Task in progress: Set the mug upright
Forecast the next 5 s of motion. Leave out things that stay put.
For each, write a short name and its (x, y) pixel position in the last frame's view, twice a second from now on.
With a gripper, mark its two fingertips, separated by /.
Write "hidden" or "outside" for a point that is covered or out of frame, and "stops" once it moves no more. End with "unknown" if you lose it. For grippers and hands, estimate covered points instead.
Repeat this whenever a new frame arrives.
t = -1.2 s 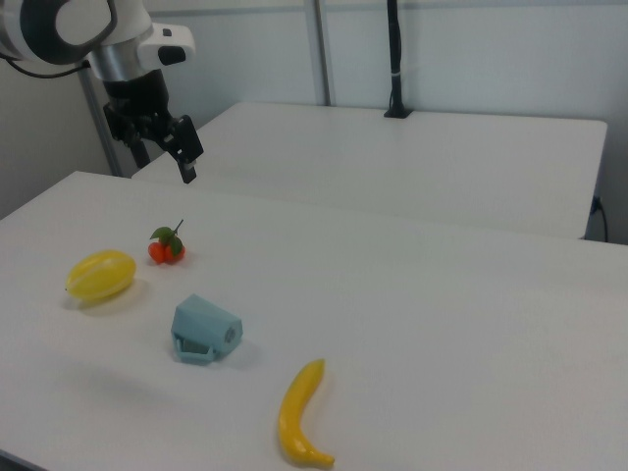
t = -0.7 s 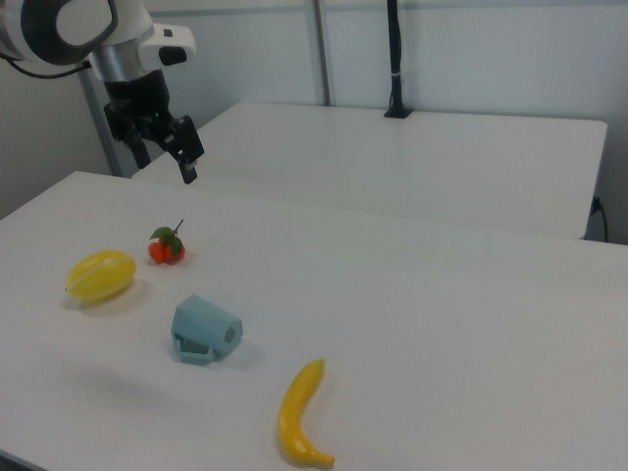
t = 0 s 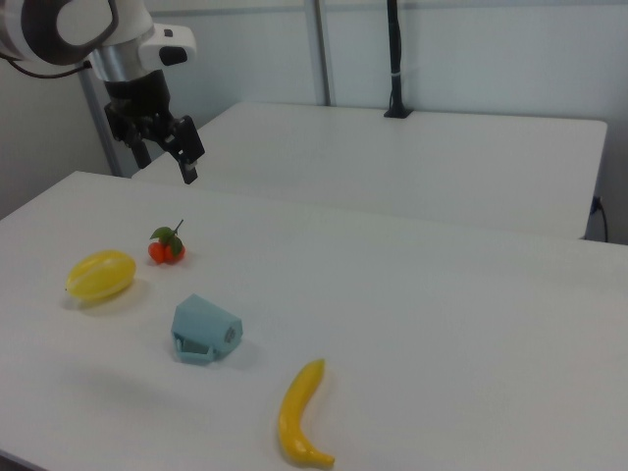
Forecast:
light blue hexagonal mug: (205, 329) (205, 329) (205, 329) (205, 329) (205, 329) (205, 329) (205, 329) (205, 329) (209, 330) (214, 332) (196, 315)
gripper: (191, 180)/(149, 167) (192, 185)/(150, 172) (185, 193)/(143, 180) (165, 197)/(131, 187) (157, 221)/(131, 216) (166, 263)/(141, 263) (189, 299)/(167, 303) (206, 316)/(184, 323) (220, 324)/(201, 332) (222, 325)/(214, 328) (208, 310)/(205, 311)

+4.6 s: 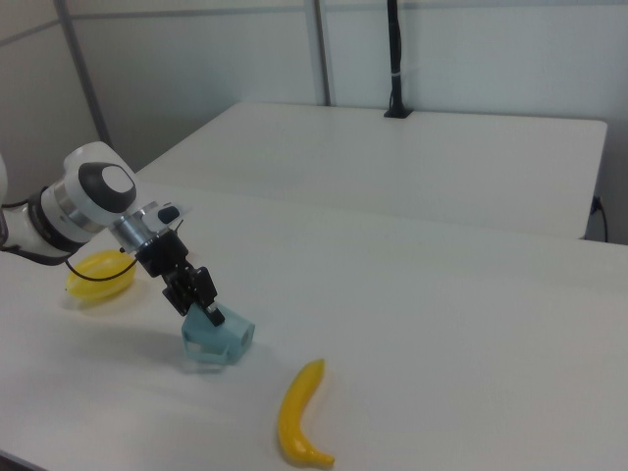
light blue hexagonal mug: (216, 333) (189, 308) (205, 245) (271, 240) (296, 253) (304, 270) (310, 281) stops
gripper: (222, 323)/(214, 326) (206, 304)/(203, 304) (222, 250)/(218, 248) (294, 239)/(290, 237) (326, 266)/(321, 265) (330, 278)/(326, 277) (333, 288)/(329, 286) (340, 290)/(322, 284) (349, 254)/(309, 242) (291, 186)/(253, 168) (163, 168)/(130, 146)

